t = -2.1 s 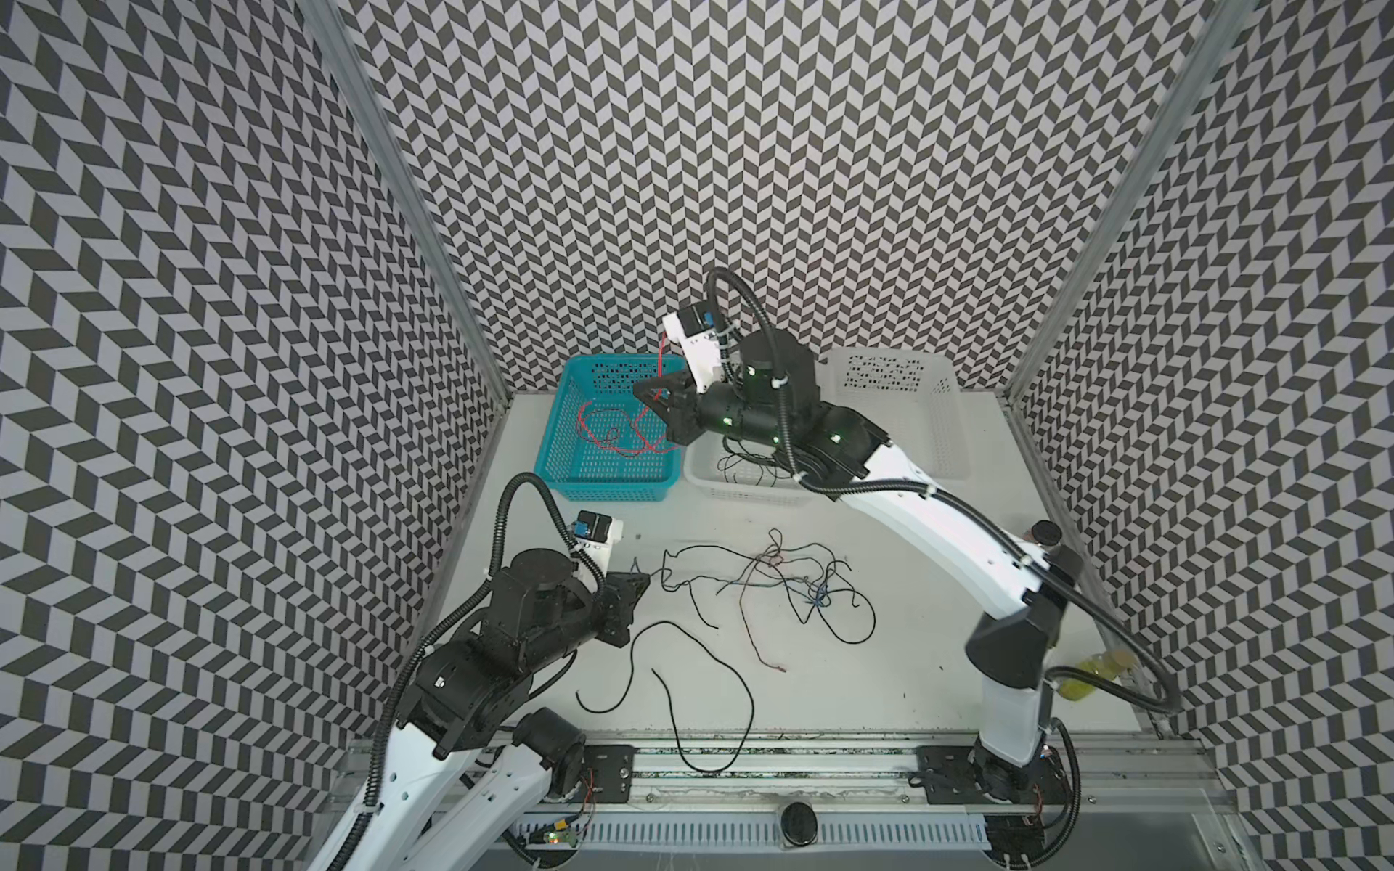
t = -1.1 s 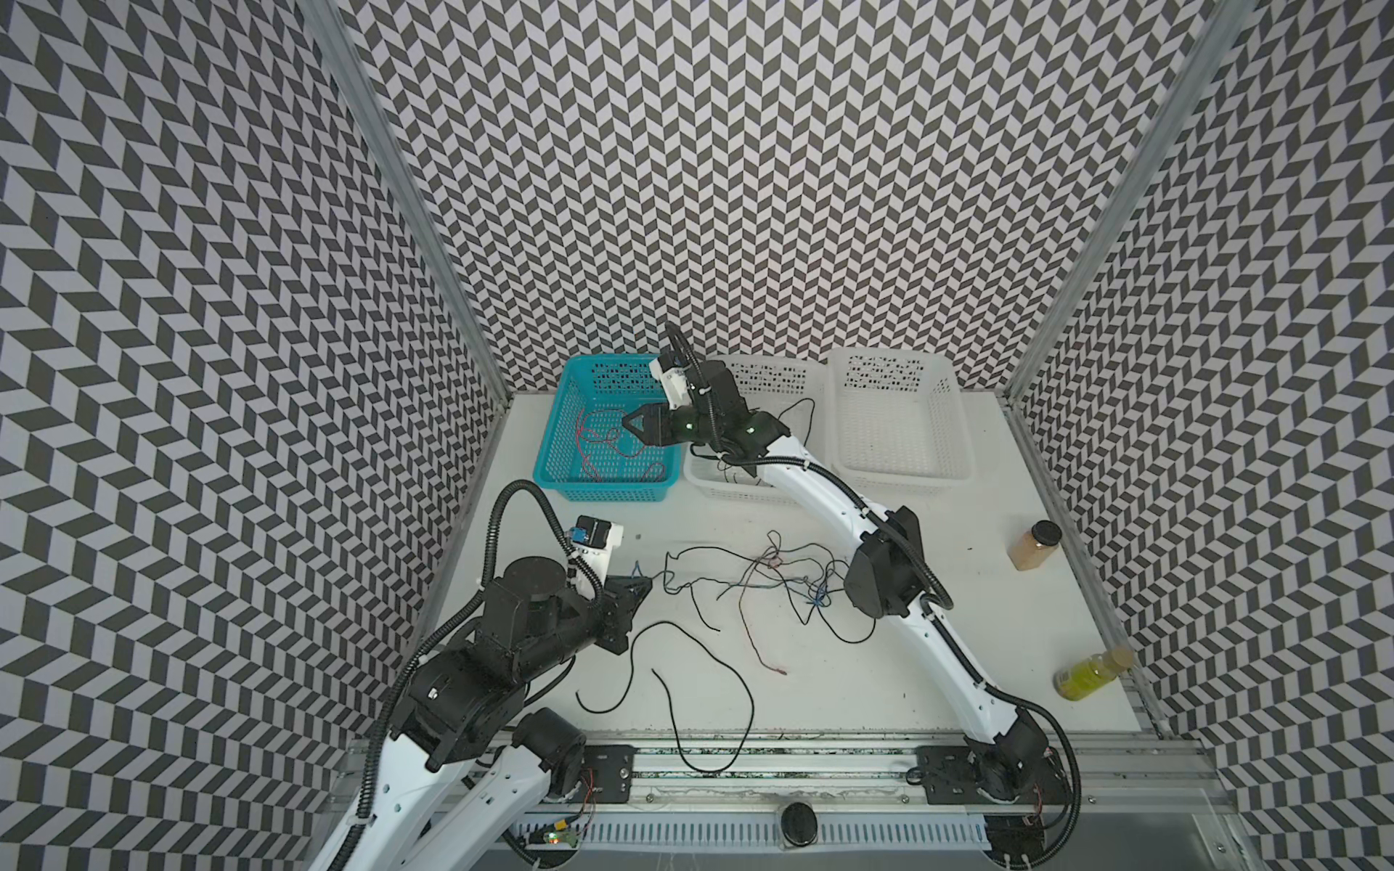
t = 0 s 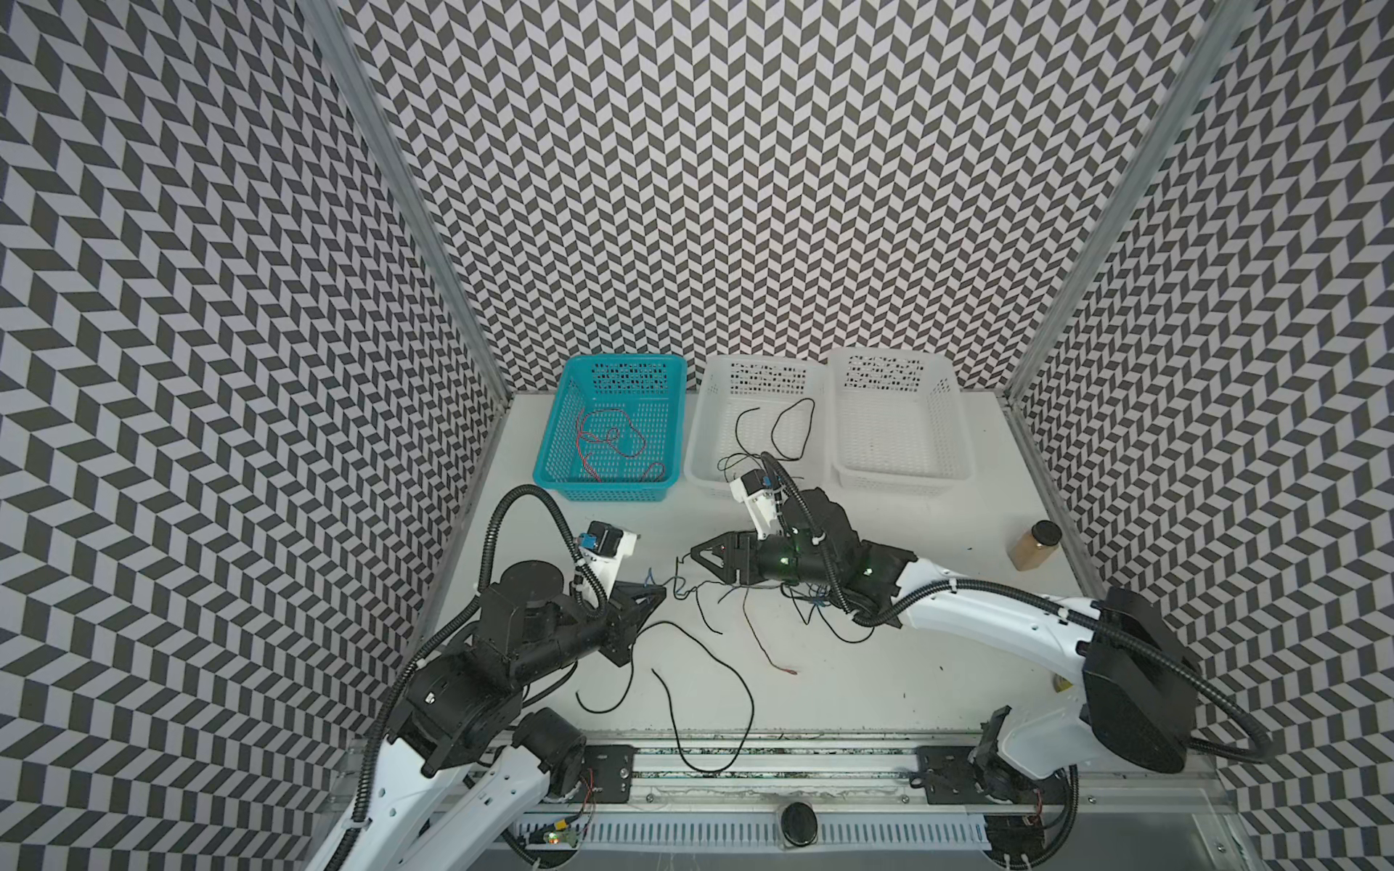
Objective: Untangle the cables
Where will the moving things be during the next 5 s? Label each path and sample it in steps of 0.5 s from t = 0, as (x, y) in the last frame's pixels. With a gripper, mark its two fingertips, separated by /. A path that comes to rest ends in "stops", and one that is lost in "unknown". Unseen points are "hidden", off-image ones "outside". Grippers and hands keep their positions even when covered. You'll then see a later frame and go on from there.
red cable: (764, 603) (767, 603) (769, 603) (797, 599) (787, 615) (784, 620) (784, 621) (784, 621) (785, 620) (784, 616) (781, 609)
thin black cable: (734, 575) (734, 577) (734, 577) (769, 562) (759, 574) (752, 579) (750, 579) (749, 579) (761, 577) (798, 567) (818, 559)
thin black cable: (819, 592) (819, 592) (819, 592) (834, 584) (829, 587) (824, 588) (823, 588) (823, 588) (829, 590) (845, 592) (854, 591)
robot's right gripper: (687, 546)/(705, 543) (660, 560)/(677, 565) (661, 557)/(665, 558) (702, 543)/(704, 544) (698, 547)/(715, 546) (676, 558)/(692, 560) (671, 558)/(686, 560) (672, 563)/(679, 563) (678, 562)/(678, 562) (775, 520)/(776, 520) (888, 508)/(888, 508)

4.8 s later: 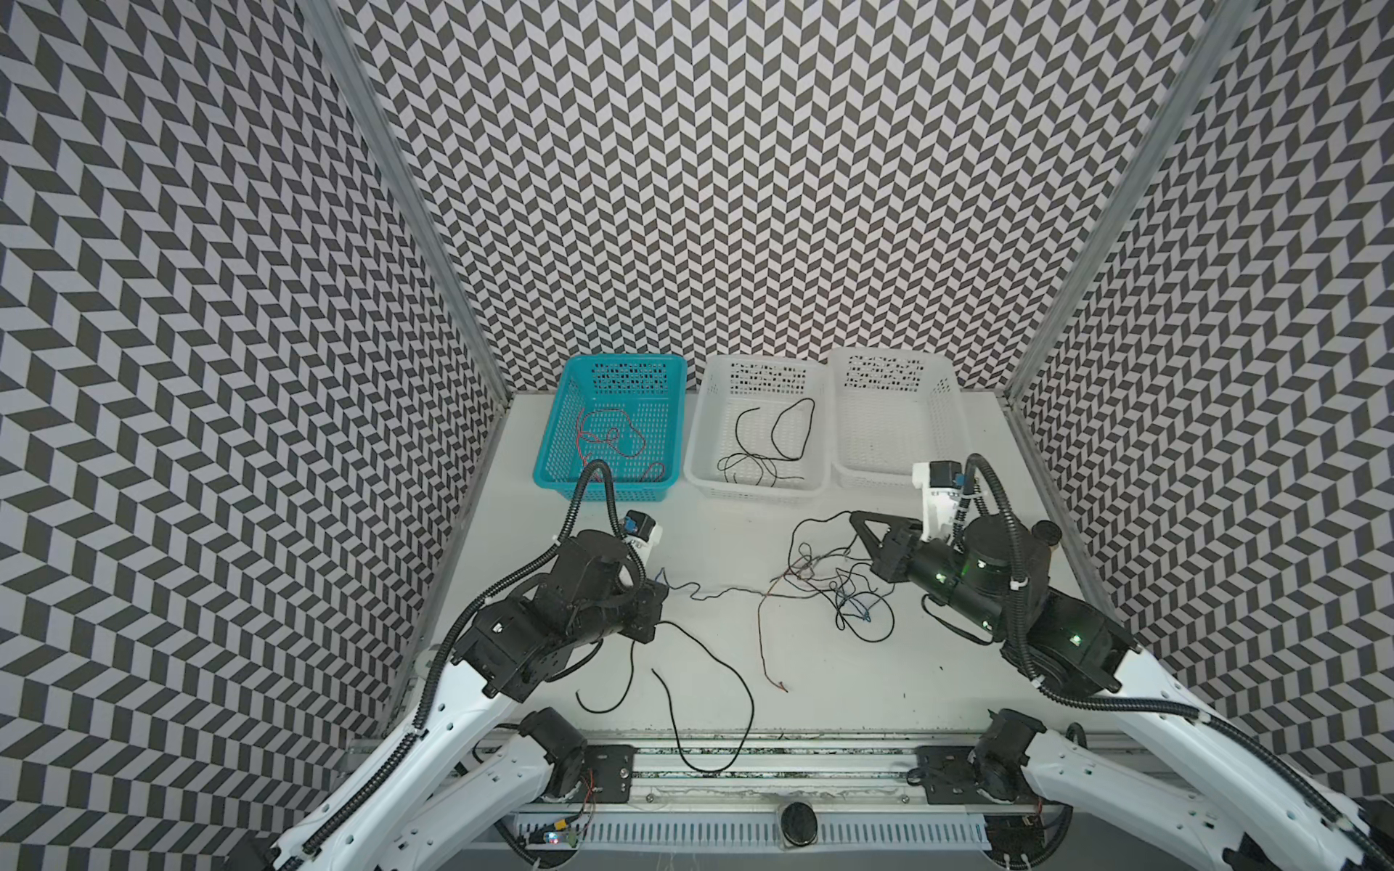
red cable: (780, 612) (783, 604) (786, 596) (788, 588) (775, 584) (762, 581) (749, 577) (769, 572) (790, 566) (805, 555) (800, 530)
blue cable: (767, 590) (733, 557) (698, 523) (664, 490) (672, 499) (679, 509) (686, 518) (716, 509) (747, 500) (773, 491) (780, 487)
thin black cable: (828, 557) (802, 560) (777, 563) (752, 566) (739, 572) (727, 578) (714, 584) (739, 576) (764, 568) (783, 563) (776, 570)
thin black cable: (854, 592) (854, 589) (854, 586) (854, 584) (827, 582) (800, 581) (773, 579) (786, 589) (798, 599) (811, 603) (820, 589)
robot's left gripper: (664, 589)/(665, 590) (625, 546)/(626, 546) (580, 471)/(581, 471) (571, 411)/(572, 412) (639, 403)/(640, 404) (648, 415)/(649, 415) (648, 423)/(648, 424) (657, 456)/(658, 457) (710, 495)/(722, 497) (723, 530)/(749, 543) (746, 549)/(775, 568)
robot's right gripper: (852, 512)/(852, 512) (940, 499)/(940, 499) (953, 550)/(953, 550) (939, 577)/(940, 577) (841, 555)/(861, 550) (761, 549)/(781, 549) (738, 544)/(747, 547) (771, 543)/(772, 543) (798, 541)/(798, 541) (818, 517)/(818, 517) (821, 513)/(821, 513)

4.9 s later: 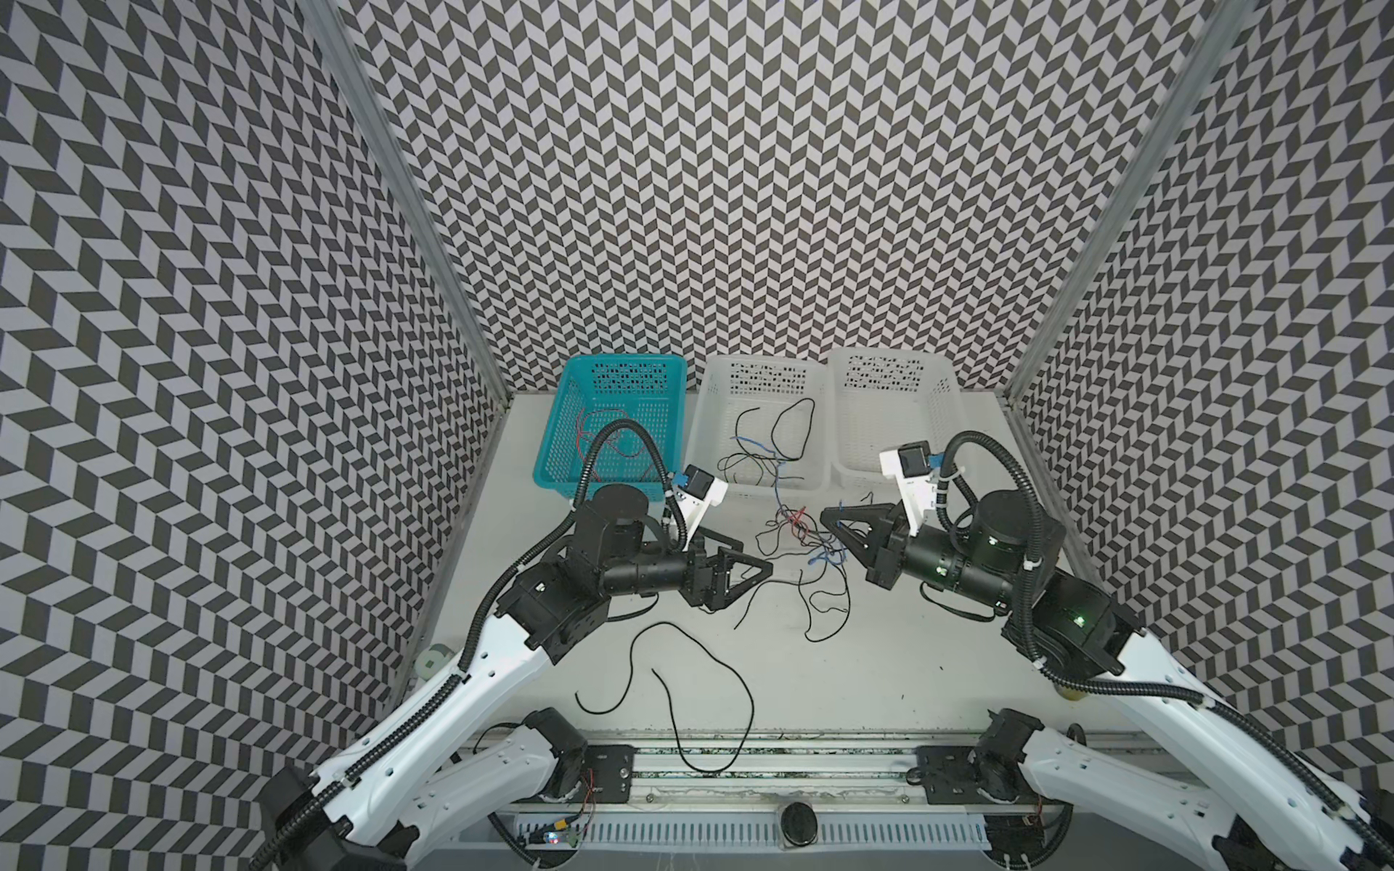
red cable: (804, 529) (784, 533) (784, 540) (768, 550) (752, 560) (755, 561) (758, 562) (727, 560) (744, 549) stops
blue cable: (780, 488) (780, 486) (775, 483) (785, 495) (795, 507) (784, 572) (773, 636) (724, 652) stops
thin black cable: (780, 568) (762, 577) (754, 586) (753, 578) (752, 571) (746, 553) (740, 536) (708, 538) (726, 530) stops
thin black cable: (823, 584) (808, 612) (808, 618) (798, 608) (788, 597) (794, 590) (799, 584) (750, 594) (776, 599) (767, 611) (765, 612)
robot's left gripper: (743, 547)/(771, 568) (739, 553)/(772, 567) (754, 559)/(769, 565) (757, 561)/(758, 562) (718, 544)/(719, 545) (692, 508)/(693, 508) (721, 478)/(722, 479) (737, 473)/(738, 473) (739, 464)/(739, 465) stops
robot's right gripper: (822, 512)/(822, 512) (824, 514)/(824, 514) (828, 516)/(828, 516) (834, 521)/(834, 521) (867, 515)/(867, 515) (881, 545)/(881, 545) (863, 543)/(882, 545) (792, 560)/(808, 544) (787, 564)/(802, 545) (791, 562)/(803, 530) (752, 569)/(767, 536)

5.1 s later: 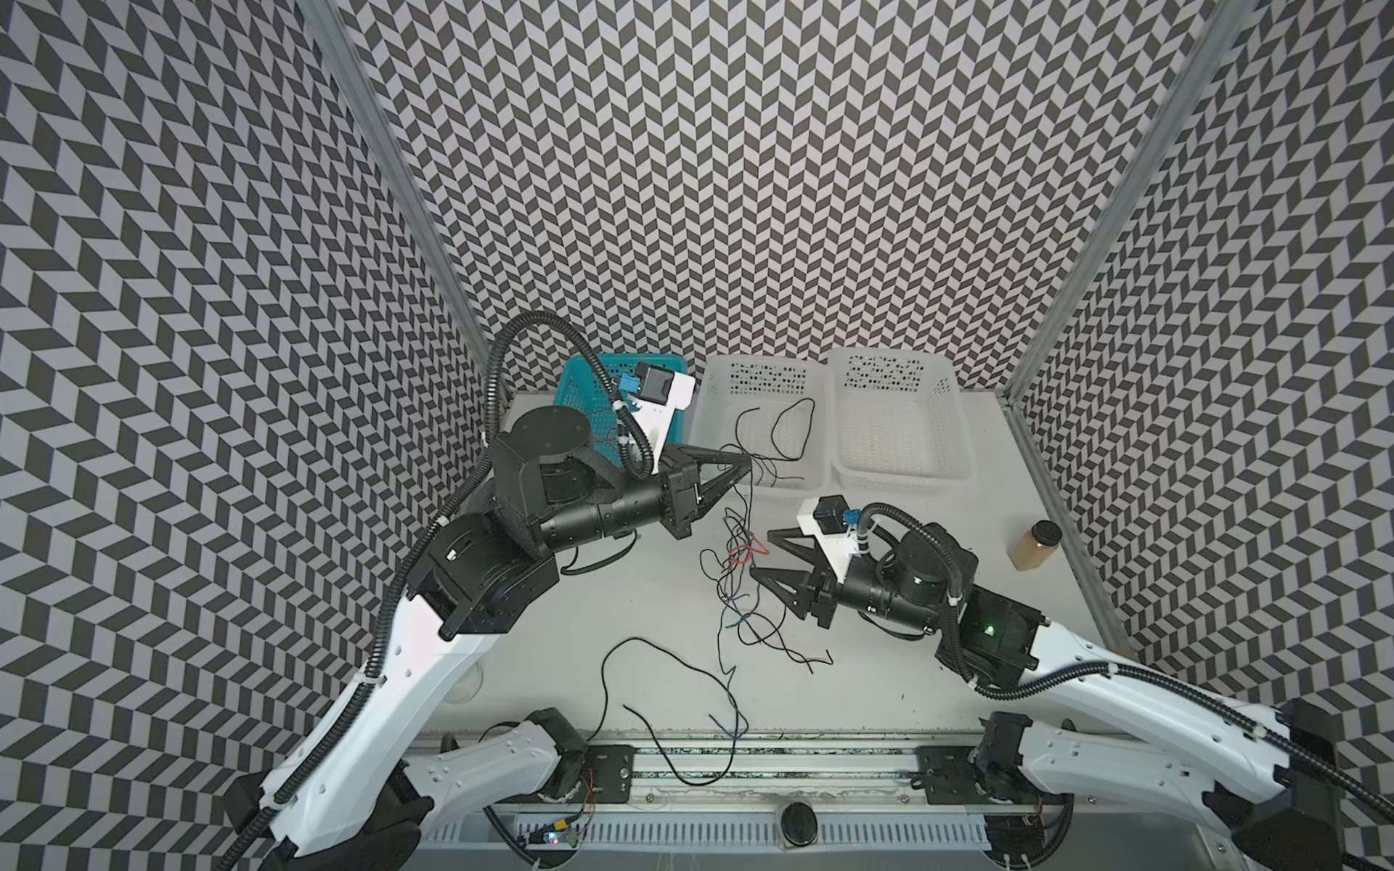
red cable: (743, 555) (743, 560) (805, 573) (837, 583) (834, 592) (831, 600) (837, 589) (832, 550) (819, 509) (807, 492) (806, 490)
thick black cable: (664, 710) (665, 710) (675, 708) (680, 708) (680, 709) (680, 710) (684, 708) (682, 695) (674, 672) (669, 659) (665, 656)
blue cable: (734, 653) (735, 651) (754, 624) (763, 611) (761, 613) (759, 615) (774, 615) (784, 601) (778, 580) (772, 572) (769, 571)
thin black cable: (734, 527) (733, 524) (724, 483) (725, 457) (738, 446) (751, 435) stops
thin black cable: (764, 612) (767, 611) (807, 594) (829, 596) (832, 619) (835, 641) (835, 645) (822, 598) (808, 545) stops
robot's left gripper: (749, 462)/(749, 462) (746, 462)/(747, 463) (663, 435)/(664, 436) (604, 392)/(606, 393) (713, 332)/(714, 333) (767, 326)/(768, 326) (763, 382)/(778, 382) (736, 379)/(766, 380) (727, 480)/(755, 483) (740, 563)/(765, 572) (737, 583)/(761, 590)
robot's right gripper: (748, 566)/(764, 535) (758, 538)/(758, 537) (843, 539)/(843, 539) (881, 572)/(881, 572) (872, 576)/(872, 576) (877, 577)/(877, 577) (888, 558)/(888, 558) (889, 510)/(889, 510) (878, 469)/(878, 469) (868, 448)/(868, 448) (867, 444)/(867, 444)

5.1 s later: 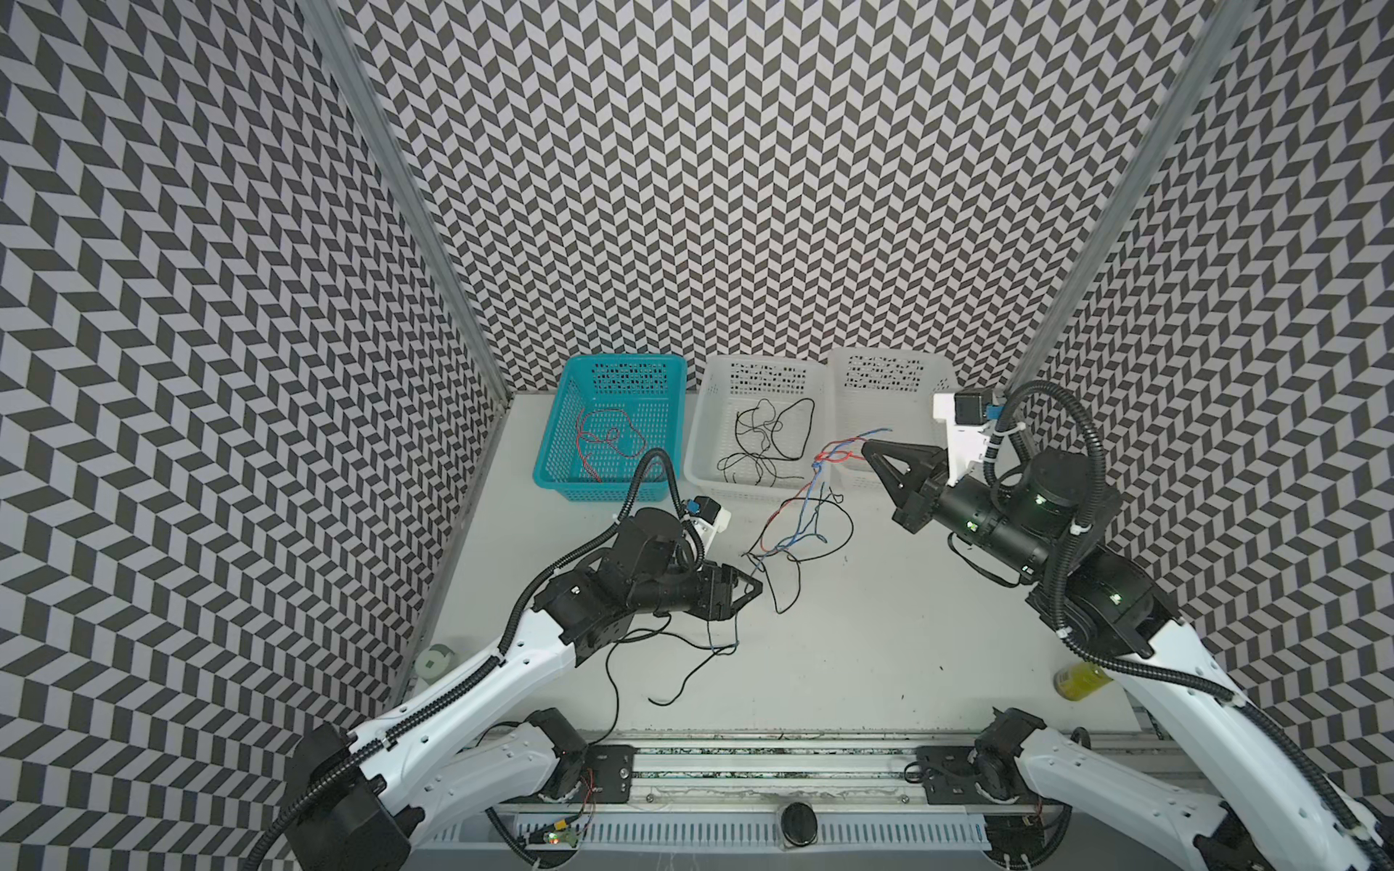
white basket: (758, 427) (758, 427) (758, 430) (755, 450) (747, 498) (756, 508) (762, 505) (760, 502) (755, 494) (754, 482) (748, 481)
red cable: (806, 490) (802, 496) (802, 516) (805, 532) (815, 546) (810, 546) (790, 538) (778, 518) (774, 489) (768, 473) (773, 444)
thick black cable: (664, 655) (666, 658) (668, 671) (669, 685) (669, 700) (689, 693) (700, 677) (703, 661) (707, 664) (713, 692) (712, 709)
blue cable: (769, 571) (767, 573) (767, 584) (759, 597) (740, 613) (760, 600) (779, 582) (788, 568) (788, 574) (816, 608) (794, 622)
thin black cable: (756, 442) (756, 442) (754, 445) (750, 464) (742, 509) (751, 516) (758, 512) (756, 510) (752, 504) (752, 494) (749, 488)
thin black cable: (808, 536) (806, 538) (802, 553) (802, 573) (807, 600) (806, 609) (802, 616) (801, 617) (838, 585) (833, 560) (823, 538)
curled black cable: (769, 442) (769, 442) (769, 445) (767, 465) (761, 513) (768, 518) (773, 514) (771, 511) (766, 504) (763, 494) (762, 489)
robot's left gripper: (739, 582)/(762, 588) (748, 581)/(761, 584) (753, 584)/(753, 584) (753, 591)/(754, 591) (735, 587)/(736, 588) (767, 573)/(768, 574) (781, 554)/(781, 555) (799, 539)/(799, 540) (807, 547)/(807, 548) (816, 584)/(816, 585) (789, 603)/(789, 605)
robot's right gripper: (866, 444)/(866, 444) (858, 451)/(858, 451) (871, 463)/(871, 463) (877, 481)/(877, 481) (879, 501)/(879, 501) (863, 508)/(863, 508) (833, 514)/(833, 514) (815, 492)/(815, 492) (799, 465)/(800, 465) (788, 446)/(788, 446) (804, 397)/(804, 397)

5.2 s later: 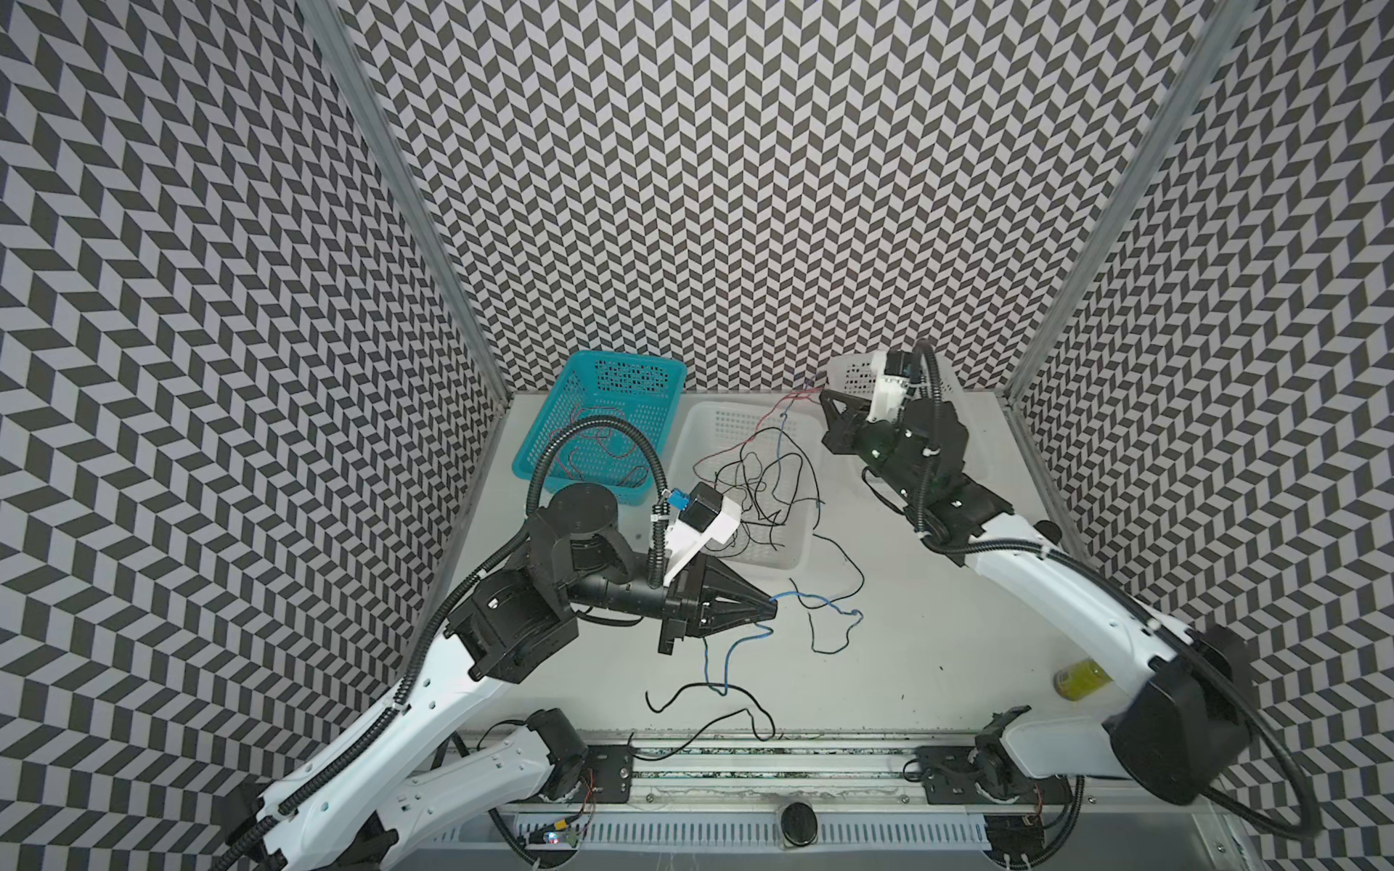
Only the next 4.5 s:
red cable: (775, 431) (828, 466) (848, 515) (871, 546) (876, 581) (896, 628) (910, 649) stops
thick black cable: (710, 714) (706, 708) (704, 695) (698, 670) (741, 623) (774, 606) (787, 609) (805, 606) (827, 589) (823, 523)
blue cable: (780, 625) (758, 612) (758, 585) (767, 555) (805, 482) (836, 450) (854, 452) (793, 432) (697, 424) (638, 492)
thin black cable: (747, 486) (740, 507) (744, 509) (747, 508) (740, 518) stops
thin black cable: (819, 529) (826, 536) (831, 565) (846, 574) (855, 589) (871, 608) stops
robot's left gripper: (775, 607)/(775, 609) (761, 595)/(761, 596) (751, 566)/(751, 567) (753, 547)/(754, 548) (792, 445)/(793, 446) (832, 428)/(832, 429) (844, 430)/(844, 431) (827, 428)/(828, 429) (680, 374)/(681, 375) (636, 438)/(637, 438)
robot's right gripper: (827, 389)/(827, 389) (921, 430)/(921, 430) (933, 488)/(933, 488) (954, 529)/(954, 529) (982, 563)/(983, 563) (897, 569)/(925, 568) (792, 579)/(811, 554) (793, 533)/(794, 532) (851, 548)/(851, 548) (845, 434)/(845, 434)

